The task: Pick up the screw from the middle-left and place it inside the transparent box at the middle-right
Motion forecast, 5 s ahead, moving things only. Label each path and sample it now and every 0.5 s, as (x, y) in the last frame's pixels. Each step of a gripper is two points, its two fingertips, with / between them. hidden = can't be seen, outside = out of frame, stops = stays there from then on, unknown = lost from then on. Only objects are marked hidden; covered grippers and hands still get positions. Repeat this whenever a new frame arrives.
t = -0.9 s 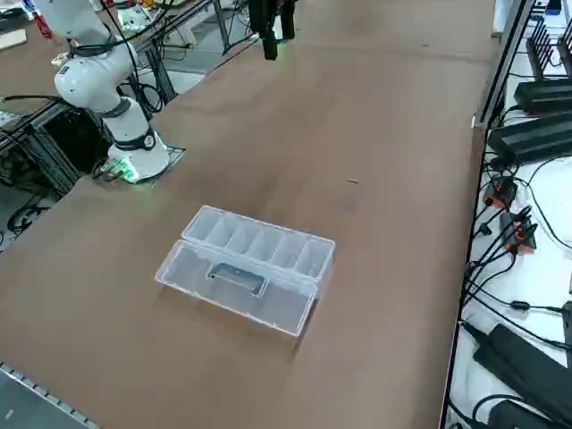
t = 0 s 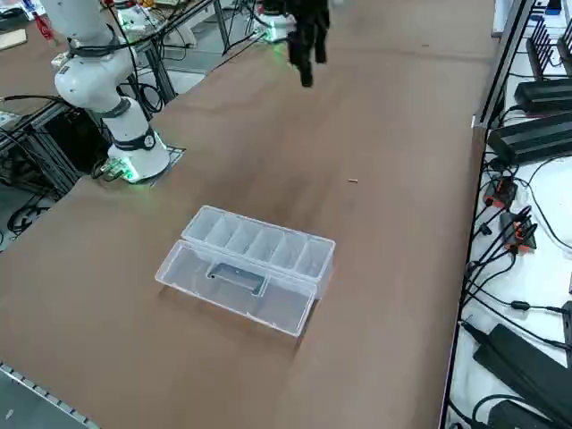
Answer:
gripper: (309, 88)/(323, 65) (344, 130)/(352, 109) (354, 157)/(361, 137) (353, 176)/(361, 158) (353, 189)/(360, 173) (352, 190)/(359, 176) (353, 188)/(358, 179) (355, 185)/(357, 181) (356, 182)/(357, 181) (357, 180)/(358, 179) (346, 167)/(346, 166)

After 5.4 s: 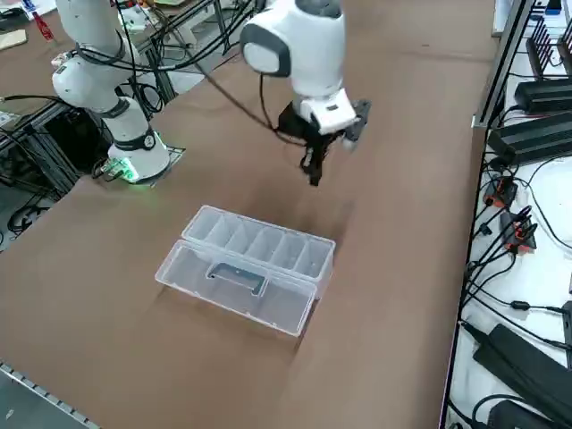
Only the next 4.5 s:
gripper: (316, 181)/(316, 180) (291, 208)/(292, 207) (271, 229)/(272, 228) (266, 240)/(266, 238) (265, 246)/(266, 240) (266, 250)/(269, 236) (289, 224)/(294, 192) (294, 138)/(301, 110) (276, 78)/(291, 56) (259, 50)/(277, 31)

